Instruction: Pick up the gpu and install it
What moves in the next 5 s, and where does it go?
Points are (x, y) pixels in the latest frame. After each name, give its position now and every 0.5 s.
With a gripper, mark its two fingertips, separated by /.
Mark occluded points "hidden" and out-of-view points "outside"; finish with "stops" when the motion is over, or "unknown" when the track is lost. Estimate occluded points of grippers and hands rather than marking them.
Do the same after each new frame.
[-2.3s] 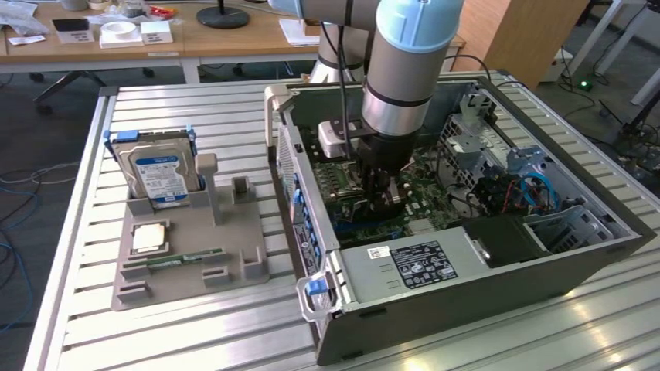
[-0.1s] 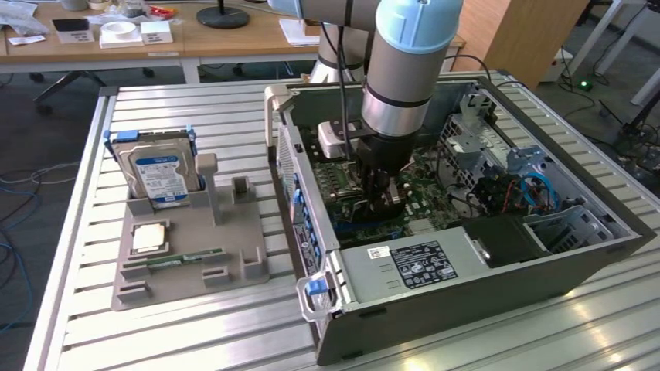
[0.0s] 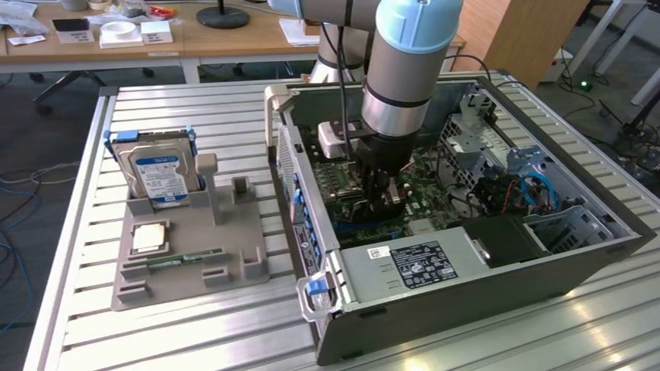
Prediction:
gripper: (365, 207)/(368, 214) (364, 204)/(370, 217) (362, 199)/(372, 220) (362, 198)/(372, 221) (363, 194)/(374, 217) (365, 189)/(375, 212) (366, 182)/(377, 205) (369, 173)/(380, 197) (371, 166)/(382, 189) (372, 160)/(384, 183) (373, 156)/(385, 179)

